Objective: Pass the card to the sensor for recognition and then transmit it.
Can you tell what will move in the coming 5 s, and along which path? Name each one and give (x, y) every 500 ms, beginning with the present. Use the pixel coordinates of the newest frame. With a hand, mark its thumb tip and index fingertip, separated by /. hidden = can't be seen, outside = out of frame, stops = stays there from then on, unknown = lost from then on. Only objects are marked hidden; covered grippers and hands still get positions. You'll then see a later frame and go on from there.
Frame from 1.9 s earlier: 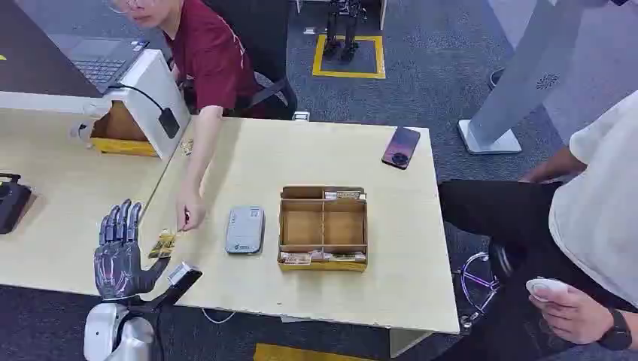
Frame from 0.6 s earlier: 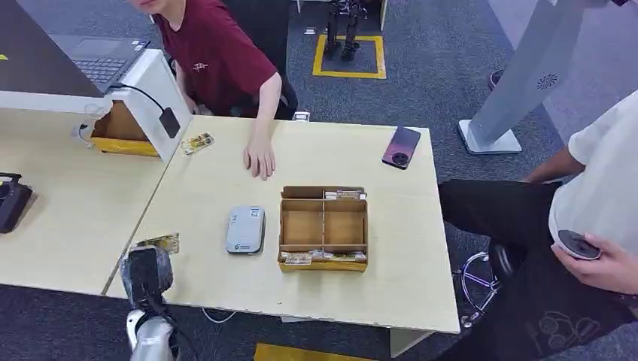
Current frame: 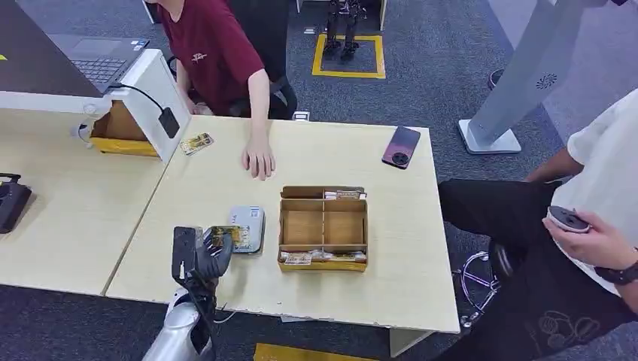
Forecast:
yellow printed card: (228, 236) (230, 229) (230, 227) (228, 230) (229, 230) (230, 229) (217, 204) (207, 178) (206, 165) (219, 164) (234, 155)
oval remote control: (568, 219) (546, 232) (528, 244) (522, 252) (536, 247) (550, 242) (526, 223) (507, 213) (516, 211) (539, 208) hidden
robot hand: (227, 234)/(216, 229) (229, 228)/(219, 223) (229, 225)/(220, 221) (226, 229)/(220, 223) (227, 229)/(220, 223) (228, 228)/(221, 223) (215, 204)/(206, 201) (205, 179)/(195, 177) (203, 166)/(194, 164) (220, 177)/(201, 165) (240, 222)/(201, 181)
human hand on the left: (246, 169)/(254, 177) (246, 168)/(254, 177) (246, 168)/(255, 177) (246, 168)/(255, 177) (247, 168)/(255, 177) (247, 168)/(255, 177) (247, 168)/(255, 177) (229, 161)/(237, 171) (211, 156)/(218, 166) (225, 157)/(231, 166) (235, 149)/(244, 158)
human hand on the right: (577, 211)/(544, 220) (552, 222)/(524, 235) (531, 233)/(508, 249) (524, 241)/(503, 257) (540, 237)/(514, 250) (557, 234)/(526, 244) (528, 213)/(503, 223) (504, 202)/(484, 214) (517, 201)/(492, 211) (581, 207)/(559, 218) (635, 224)/(627, 241)

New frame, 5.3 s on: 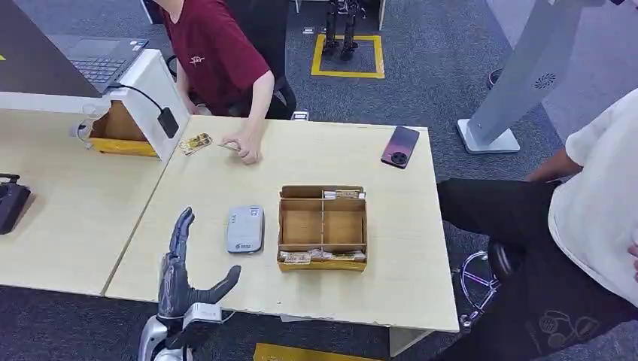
oval remote control: hidden (568, 209) (545, 197) (534, 201) (526, 205) (519, 208) (518, 210) (521, 206) (521, 210) (544, 192) (604, 144)
robot hand: (237, 268)/(189, 208) (258, 304)/(242, 254) (284, 301)/(290, 258) (308, 278)/(311, 227) (304, 281)/(308, 229) (301, 282)/(306, 231) (291, 273)/(291, 221) (297, 276)/(298, 224) (292, 270)/(294, 244) (287, 261)/(290, 251) (283, 246)/(283, 239)
human hand on the left: (222, 143)/(237, 154) (216, 149)/(230, 153) (218, 147)/(228, 155) (219, 150)/(227, 156) (218, 149)/(228, 155) (219, 140)/(231, 154) (215, 123)/(232, 147) (217, 121)/(232, 147) (218, 129)/(229, 148) (219, 134)/(226, 150) (219, 137)/(224, 154)
human hand on the right: (636, 231)/(629, 248) (561, 199)/(556, 214) (534, 190)/(531, 206) (524, 195)/(519, 209) (516, 198)/(513, 213) (509, 205)/(507, 218) (506, 206)/(506, 220) (509, 202)/(508, 216) (509, 208)/(508, 220) (532, 191)/(528, 203) (590, 142)/(576, 155)

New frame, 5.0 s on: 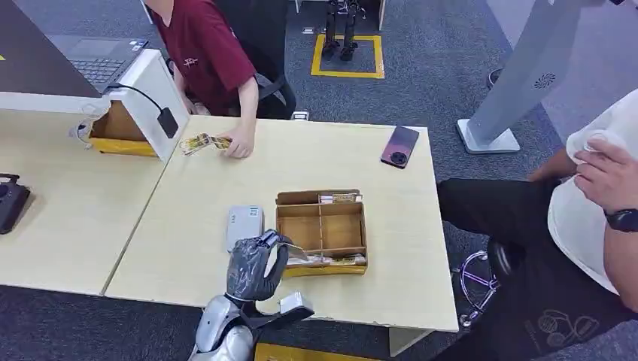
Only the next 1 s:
pale pink card: (291, 249) (254, 201) (213, 155)
oval remote control: (604, 144) (539, 161) (493, 182)
robot hand: (283, 246)/(283, 239) (248, 189)/(253, 183) (208, 147)/(212, 139)
human hand on the left: (219, 137)/(224, 154) (215, 137)/(230, 154) (207, 139)/(237, 156)
human hand on the right: (590, 142)/(576, 155) (528, 163)/(517, 175) (483, 185)/(477, 196)

